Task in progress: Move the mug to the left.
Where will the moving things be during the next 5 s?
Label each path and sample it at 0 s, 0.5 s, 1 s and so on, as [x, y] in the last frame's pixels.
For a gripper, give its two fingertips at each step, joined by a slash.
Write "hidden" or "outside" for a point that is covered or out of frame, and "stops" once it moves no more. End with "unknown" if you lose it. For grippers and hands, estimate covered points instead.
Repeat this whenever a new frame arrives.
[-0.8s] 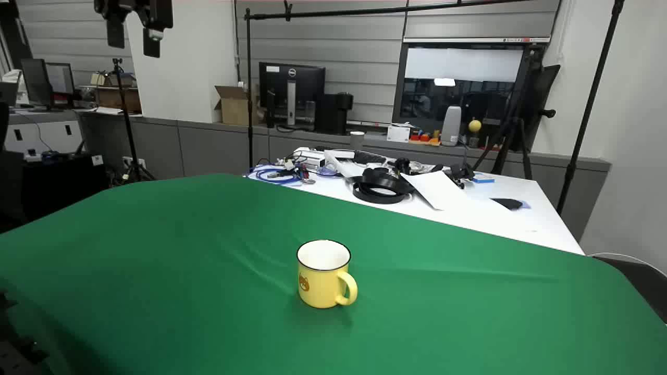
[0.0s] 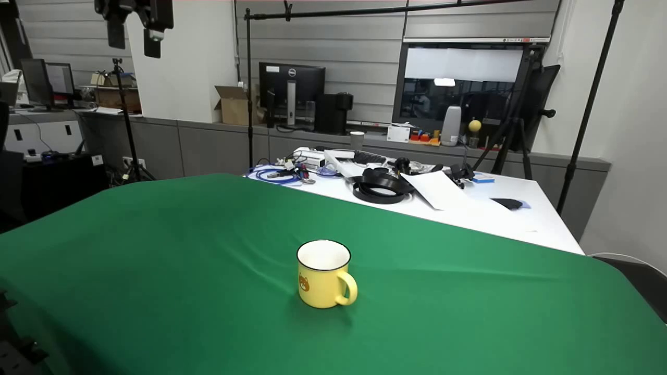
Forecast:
gripper: [151, 54]/[117, 44] [215, 72]/[181, 65] [290, 122]/[258, 116] [308, 132]/[275, 126] [314, 170]/[280, 160] [329, 218]/[294, 203] [326, 253]/[292, 234] [325, 261]/[290, 241] [323, 266]/[299, 252] [316, 264]/[311, 262] [329, 258]/[309, 248]

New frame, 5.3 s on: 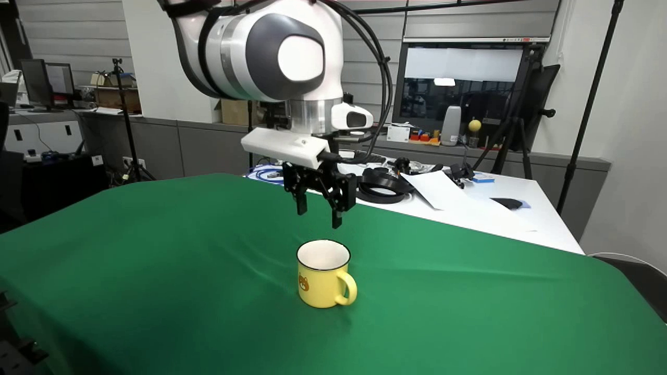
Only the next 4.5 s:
yellow mug: [325, 274] [323, 276] [321, 278] [321, 283] [326, 281] [328, 236] [314, 220] [314, 249] [317, 261] [316, 261]
gripper: [336, 226]/[305, 214] [334, 217]/[300, 203] [325, 255]/[293, 235] [313, 294]/[289, 275] [312, 289]/[306, 284] [310, 223]/[306, 221] [294, 208]/[290, 206] [298, 241]/[293, 239] [315, 245]/[299, 236] [332, 205]/[296, 194]

